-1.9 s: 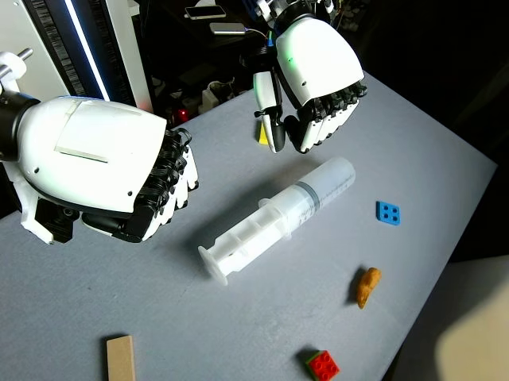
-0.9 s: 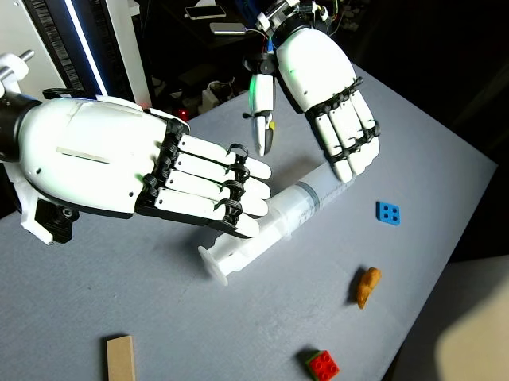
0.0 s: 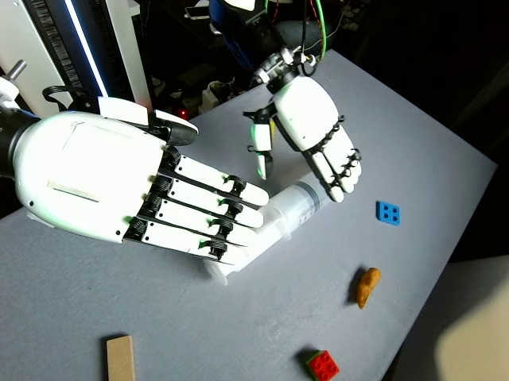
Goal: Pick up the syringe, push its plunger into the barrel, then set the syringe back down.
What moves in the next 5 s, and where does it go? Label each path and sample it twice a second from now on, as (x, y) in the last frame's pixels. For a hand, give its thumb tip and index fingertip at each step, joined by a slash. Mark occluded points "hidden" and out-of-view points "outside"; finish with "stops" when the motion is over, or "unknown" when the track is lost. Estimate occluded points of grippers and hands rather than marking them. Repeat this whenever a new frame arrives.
large translucent plastic syringe: (279, 217) (279, 217) (279, 217) (278, 215) (277, 214) (275, 210) (273, 204) (270, 201) (272, 202) (286, 206) (290, 205)
left robot hand: (197, 133)/(268, 199) (196, 133)/(267, 199) (196, 135)/(267, 199) (197, 135)/(269, 199) (197, 134)/(270, 198) (197, 134)/(270, 198) (198, 134)/(270, 199) (197, 146)/(261, 228) (182, 162)/(217, 274) (169, 156)/(172, 282) (164, 198)/(154, 328)
right robot hand: (264, 179)/(339, 202) (259, 187)/(328, 213) (256, 193)/(325, 219) (257, 197)/(324, 227) (259, 200)/(324, 235) (260, 199)/(316, 235) (258, 194)/(301, 225) (251, 195)/(285, 228) (253, 196)/(282, 235) (270, 194)/(301, 239) (274, 193)/(304, 240)

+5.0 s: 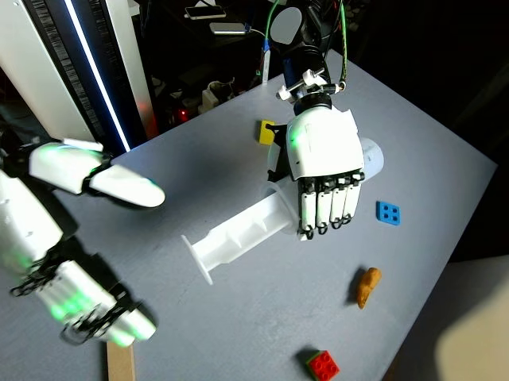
large translucent plastic syringe: (290, 205) (293, 205) (296, 204) (298, 204) (305, 203) (321, 194) (332, 187) (332, 186) (321, 191) (310, 196) (288, 208)
left robot hand: (164, 198)/(154, 328) (184, 193)/(177, 306) (208, 186)/(206, 295) (232, 179)/(234, 285) (246, 171)/(248, 279) (270, 154)/(278, 259) (282, 132)/(298, 228) (284, 120)/(305, 210) (257, 130)/(288, 225) (230, 141)/(271, 240) (223, 143)/(289, 199)
right robot hand: (274, 193)/(304, 240) (276, 193)/(308, 243) (280, 192)/(312, 241) (283, 190)/(317, 240) (287, 189)/(323, 238) (291, 187)/(330, 235) (290, 186)/(328, 234) (287, 186)/(323, 235) (278, 192)/(313, 244) (268, 198)/(303, 254) (247, 206)/(270, 260)

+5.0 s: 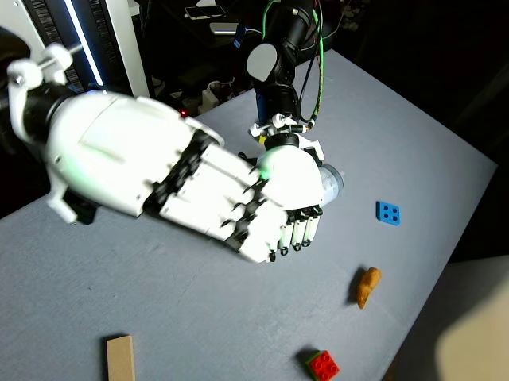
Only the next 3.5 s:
large translucent plastic syringe: (288, 208) (286, 212) (287, 216) (287, 224) (286, 229) stops
left robot hand: (223, 143)/(289, 199) (236, 134)/(306, 192) (242, 130)/(312, 190) (243, 129)/(314, 191) (243, 130)/(315, 192) (243, 131)/(315, 192) (239, 134)/(304, 192) (224, 137)/(262, 187)
right robot hand: (247, 206)/(270, 260) (247, 209)/(270, 263) (248, 211)/(274, 265) (248, 214)/(282, 278) (254, 212)/(298, 285) (273, 200)/(334, 264) (306, 183)/(383, 201) (313, 183)/(348, 180)

